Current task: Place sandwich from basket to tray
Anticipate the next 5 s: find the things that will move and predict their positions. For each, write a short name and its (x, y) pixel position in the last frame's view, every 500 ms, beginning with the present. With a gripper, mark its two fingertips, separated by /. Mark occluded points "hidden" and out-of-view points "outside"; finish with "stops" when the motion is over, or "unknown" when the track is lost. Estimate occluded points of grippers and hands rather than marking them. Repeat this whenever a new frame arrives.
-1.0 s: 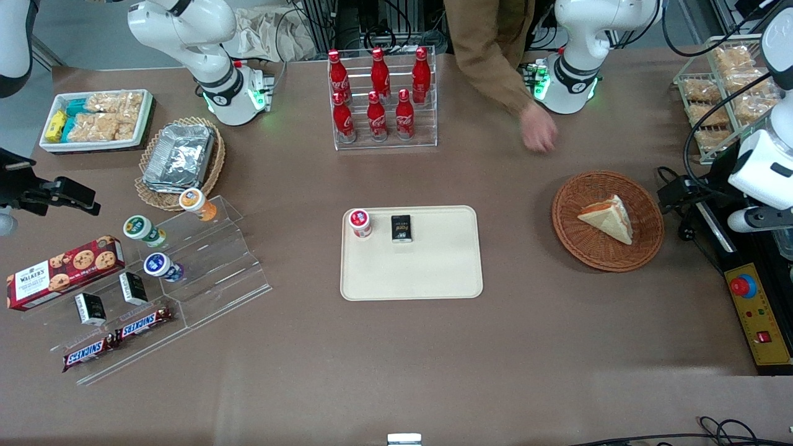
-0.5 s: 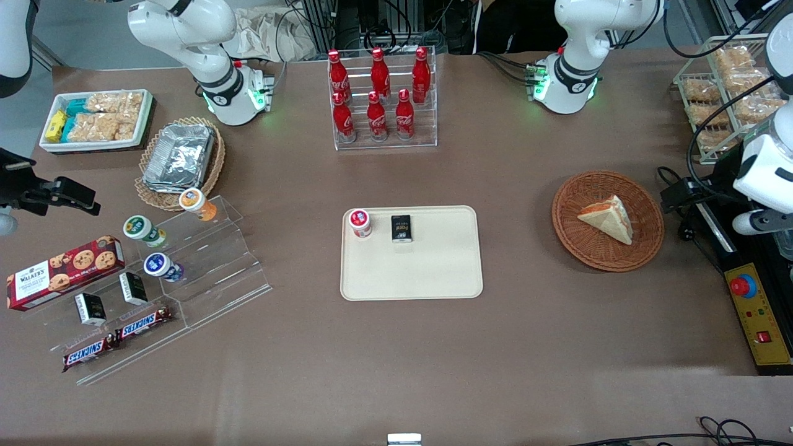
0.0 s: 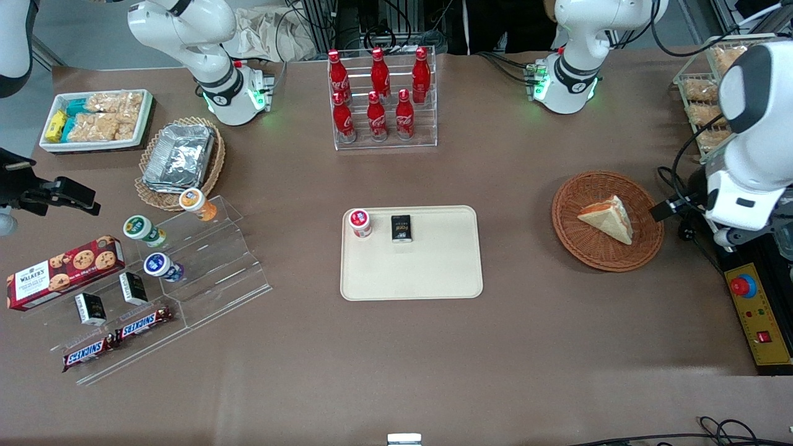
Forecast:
triangular wrapped sandwich: (610, 219) (610, 219) (610, 219) (610, 221) (613, 222) (628, 221) (572, 230) (498, 242) (468, 250) (464, 256) (461, 260)
right gripper: (654, 208)/(658, 219) (634, 218)/(644, 216) (614, 228)/(630, 213) (609, 229)/(625, 214) (609, 228)/(624, 215) (624, 223)/(639, 211) (566, 232)/(582, 225) (491, 245)/(508, 243) (459, 254)/(477, 254) (455, 259)/(473, 259) (460, 259)/(480, 260)

